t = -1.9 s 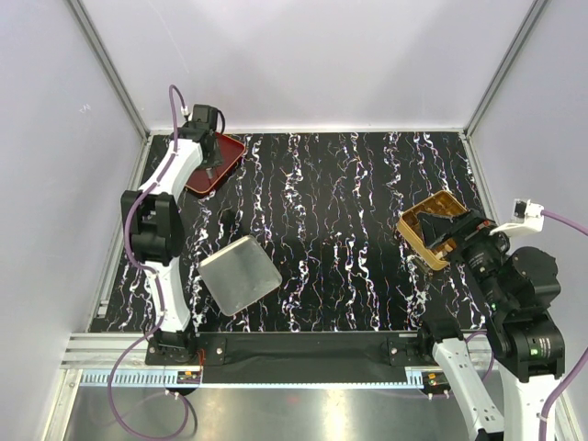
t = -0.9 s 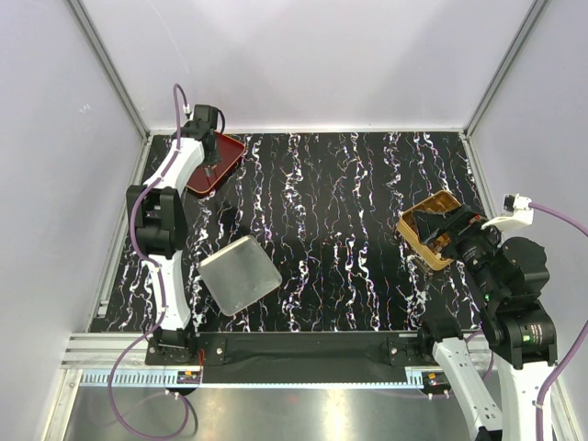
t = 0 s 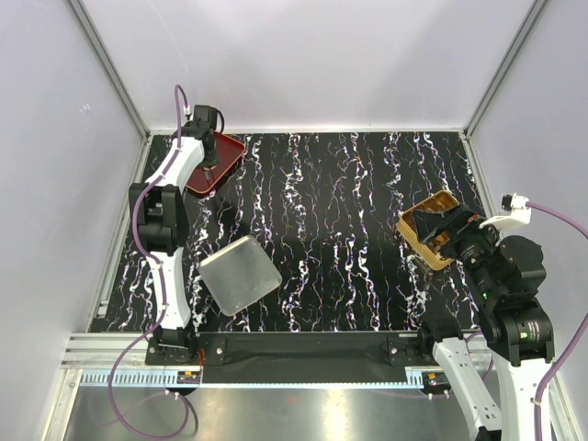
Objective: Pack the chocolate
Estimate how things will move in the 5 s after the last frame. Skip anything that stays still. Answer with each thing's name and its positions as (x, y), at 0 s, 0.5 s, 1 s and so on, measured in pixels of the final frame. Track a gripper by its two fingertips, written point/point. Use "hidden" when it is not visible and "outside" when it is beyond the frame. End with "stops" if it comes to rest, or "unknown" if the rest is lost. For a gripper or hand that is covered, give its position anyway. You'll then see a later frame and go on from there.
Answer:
metal tongs: (210, 159) (209, 154) (294, 166) (382, 190) (400, 205) (397, 201) (394, 197) (317, 181) (195, 156) (199, 164) (200, 171)
robot's left gripper: (200, 167)/(208, 166) (198, 162)/(205, 160) (284, 165)/(291, 166) (381, 199)/(386, 201) (388, 214)/(393, 216) (387, 217)/(394, 220) (388, 210)/(396, 214) (322, 161)/(332, 163) (193, 164)/(205, 161) (193, 174)/(205, 171) (194, 184)/(205, 181)
robot's right gripper: (415, 211)/(443, 220) (416, 210)/(443, 219) (422, 213)/(450, 222) (425, 217)/(452, 226) stops

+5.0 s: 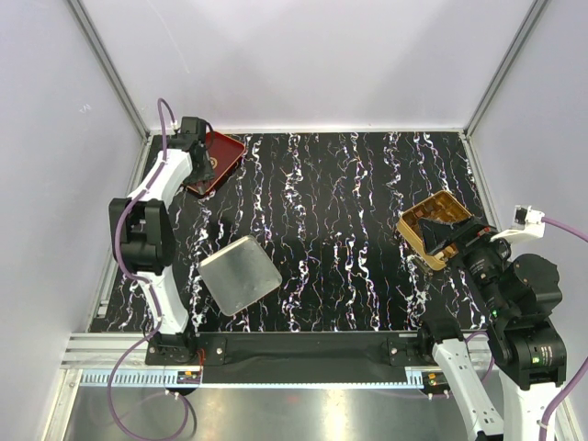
metal tongs: (200, 171) (201, 168) (201, 168) (201, 168) (198, 170) (210, 167) (291, 156) (377, 172) (409, 198) (418, 213) (418, 221)
dark chocolate piece: hidden hidden hidden hidden hidden hidden (349, 123) (405, 149) (442, 180) (451, 198) (449, 207)
robot's left gripper: (194, 184)/(205, 181) (195, 179)/(205, 177) (196, 179)/(206, 176) (196, 177)/(204, 175) (194, 181)/(203, 179) (196, 180)/(205, 178) (270, 163)/(279, 162) (365, 179)/(373, 180) (399, 214)/(406, 216) (401, 226)/(408, 228) (401, 230)/(408, 232)

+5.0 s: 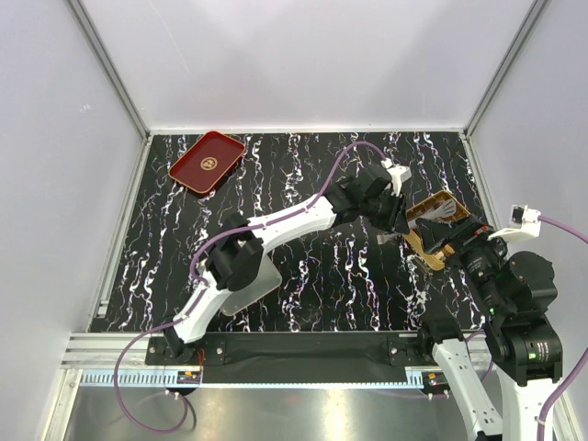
metal tongs: (418, 221) (417, 223) (417, 222) (379, 205) (306, 186) (308, 198) (309, 202) stops
robot's left gripper: (401, 230)/(408, 232) (397, 234)/(406, 237) (398, 228)/(407, 232) (381, 204)/(392, 208) (293, 194)/(307, 195) (293, 206)/(309, 205) (295, 211)/(314, 208) (291, 209)/(319, 205) (248, 176)/(279, 170) (251, 245)/(274, 246) (260, 260)/(274, 259)
robot's right gripper: (419, 218)/(446, 228) (419, 218)/(446, 228) (419, 218)/(446, 228) (420, 217)/(447, 227) (418, 217)/(445, 228) (416, 219)/(443, 229) (414, 219)/(441, 230) (413, 216)/(440, 228) (385, 225)/(410, 241) (368, 241)/(396, 251) (359, 249)/(387, 256)

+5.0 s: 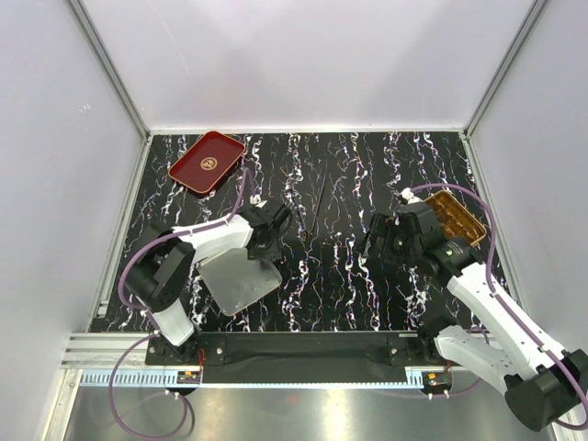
bear-print tin lid: (240, 275) (250, 256) (282, 237) (291, 253) (295, 261) (297, 260) (286, 255) (280, 220) (388, 186) (430, 198) (432, 210)
robot's left gripper: (261, 260)/(274, 259) (281, 254)/(281, 254) (294, 233)/(294, 233) (292, 259)/(292, 259) (295, 265)/(295, 265) (300, 264)/(300, 264) (286, 211)/(291, 213) (228, 134)/(250, 127) (298, 176)/(319, 175) (356, 197)/(372, 199) (387, 202)/(400, 202)
robot's right gripper: (359, 249)/(387, 256) (352, 243)/(378, 246) (338, 216)/(358, 187) (329, 235)/(329, 198) (325, 244)/(318, 211) (319, 242)/(312, 223) (311, 237)/(310, 235) (305, 205)/(306, 203) (415, 179)/(416, 180) (457, 199)/(458, 201) (459, 210)/(460, 212)

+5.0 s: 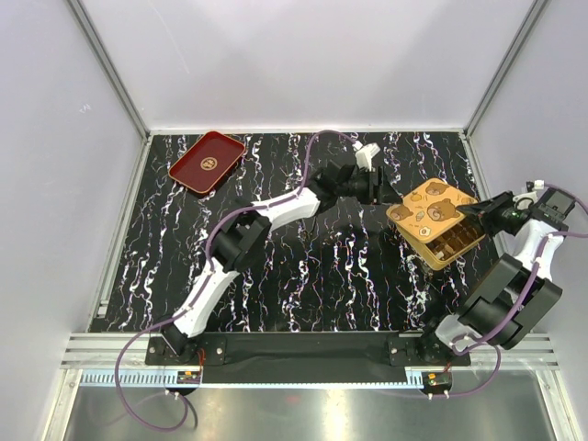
bear-print tin lid: (432, 210) (433, 209) (435, 208) (427, 202) (422, 199) (422, 199) (422, 199) (422, 199) (421, 199) (425, 198) (436, 197)
robot's left gripper: (389, 201)/(402, 201) (397, 209)/(410, 210) (404, 210)/(417, 211) (404, 211)/(417, 213) (404, 212)/(416, 214) (404, 212)/(416, 214) (404, 212)/(416, 214) (404, 212)/(416, 214) (405, 212)/(416, 214) (405, 210)/(416, 212) (397, 198)/(410, 201)
robot's right gripper: (459, 210)/(460, 212) (465, 213)/(465, 216) (470, 216)/(471, 221) (476, 231)/(481, 242) (464, 216)/(469, 230) (443, 207)/(448, 220) (439, 207)/(442, 219) (438, 204)/(440, 213) (437, 204)/(439, 212) (438, 203)/(438, 203) (455, 200)/(455, 200)

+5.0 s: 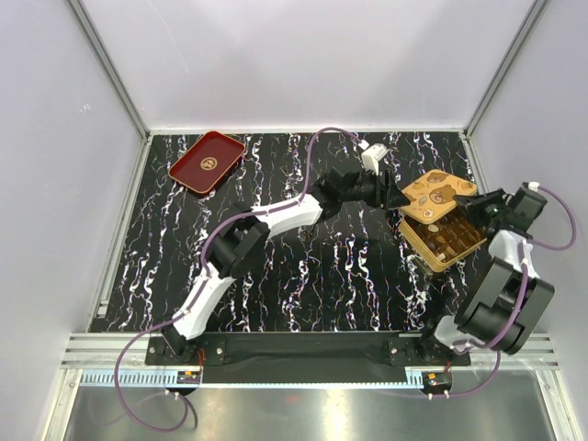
bear-print tin lid: (436, 197) (439, 215) (440, 221) (444, 222) (447, 220) (464, 196) (477, 183) (489, 171) (495, 165) stops
yellow chocolate tin: (443, 232) (443, 233) (443, 234) (453, 245) (462, 258) (463, 258) (464, 257) (464, 257) (465, 256) stops
robot's left gripper: (396, 198)/(409, 202) (391, 200)/(404, 203) (397, 205)/(409, 205) (403, 209)/(415, 210) (396, 214)/(407, 216) (399, 207)/(411, 213) (419, 234)/(432, 243) (411, 223)/(426, 231) (415, 223)/(429, 231) (419, 225)/(432, 235) (419, 226)/(433, 237)
robot's right gripper: (457, 201)/(457, 201) (464, 221)/(464, 221) (466, 231)/(466, 231) (469, 234)/(470, 236) (467, 231)/(468, 233) (503, 181)/(503, 183) (520, 154)/(521, 156) stops

